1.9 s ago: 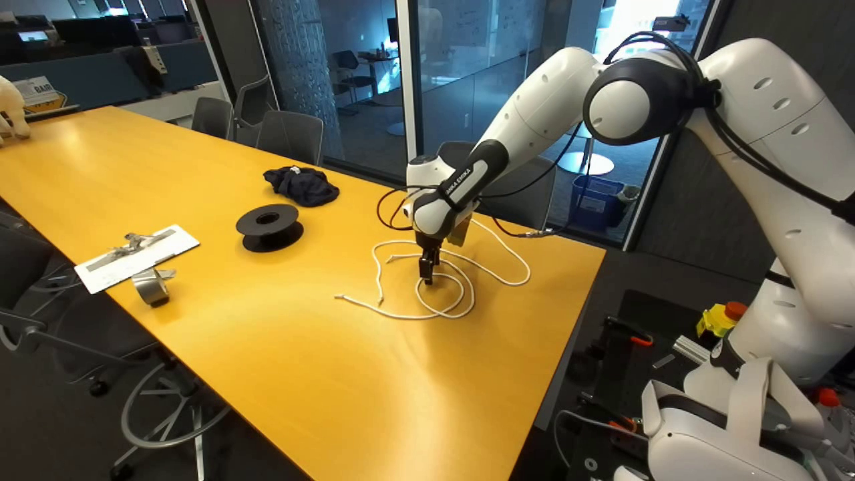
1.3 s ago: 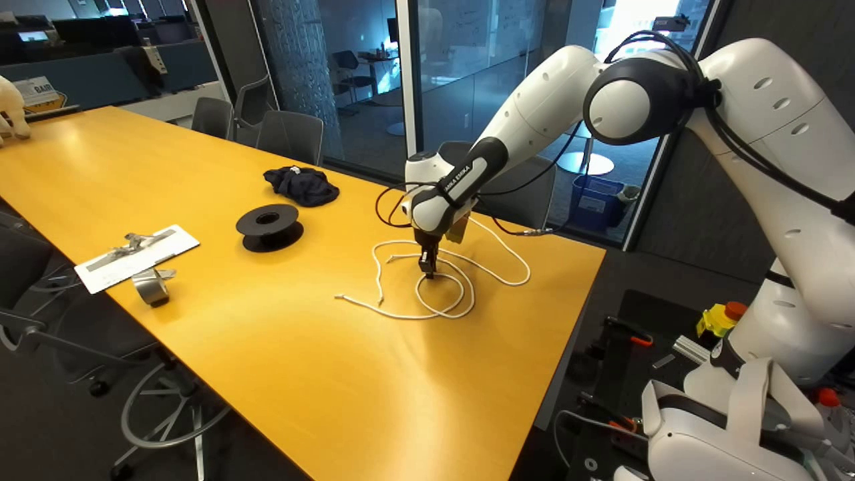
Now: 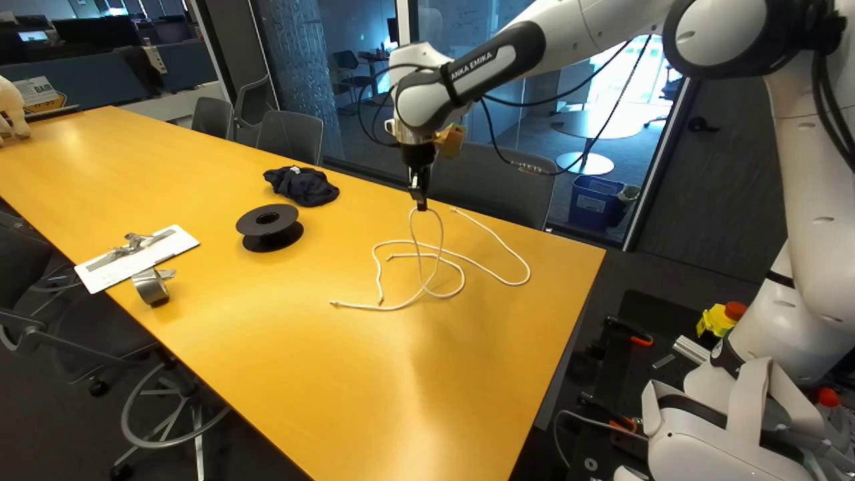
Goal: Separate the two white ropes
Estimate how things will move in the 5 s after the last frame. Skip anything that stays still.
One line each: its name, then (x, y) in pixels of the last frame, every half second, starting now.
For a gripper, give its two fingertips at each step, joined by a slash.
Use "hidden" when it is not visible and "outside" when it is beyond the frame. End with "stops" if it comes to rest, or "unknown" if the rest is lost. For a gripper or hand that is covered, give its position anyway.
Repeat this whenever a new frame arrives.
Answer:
white rope: (414, 267) (399, 242) (383, 217) (354, 198) (317, 183) (280, 168) (249, 152) (261, 177) (287, 207) (303, 219) (329, 224)
gripper: (423, 209)/(423, 210) (407, 143)/(407, 143) (380, 113)/(379, 114) (341, 97)/(340, 98) (294, 89)/(293, 89) (244, 49)/(242, 49) (213, 0)/outside (243, 54)/(240, 54) (267, 110)/(266, 110) (295, 115)/(293, 116) (344, 116)/(343, 117)

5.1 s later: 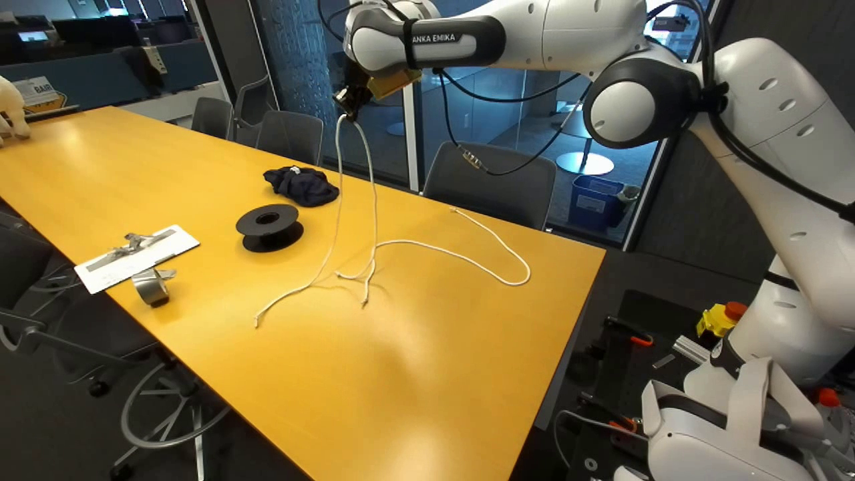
white rope: (337, 227) (343, 223) (348, 207) (360, 210) (370, 222) (379, 231) (383, 232) (386, 234) stops
gripper: (352, 119)/(351, 120) (362, 120)/(361, 120) (364, 108)/(363, 108) (380, 120)/(378, 120) (399, 145)/(398, 145) (409, 172)/(408, 172) (424, 189)/(423, 190) (438, 199)/(437, 199) (449, 211)/(448, 211) (457, 217)/(456, 217) (461, 220)/(460, 221)

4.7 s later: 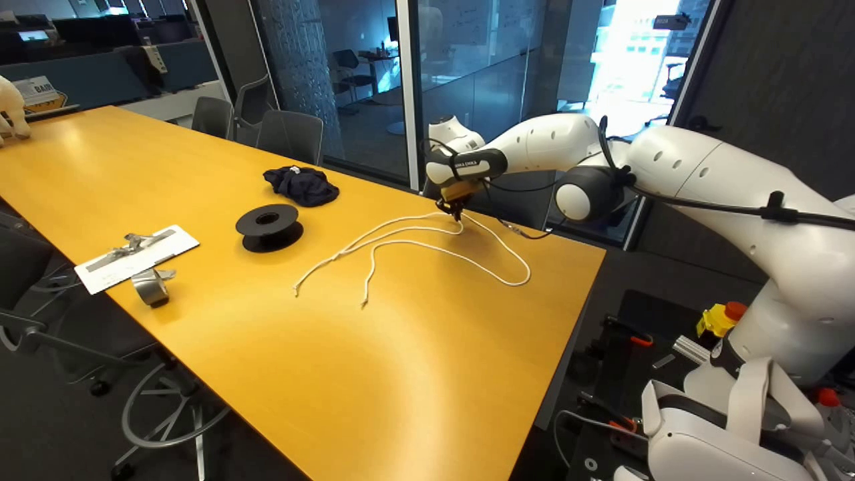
gripper: (459, 219)/(458, 219) (462, 221)/(460, 221) (466, 213)/(451, 220) (458, 183)/(440, 193) (466, 162)/(451, 169) (469, 162)/(457, 169) (471, 177)/(460, 184) (470, 179)/(460, 189) (474, 172)/(465, 185) (501, 165)/(494, 180) (523, 157)/(524, 174)

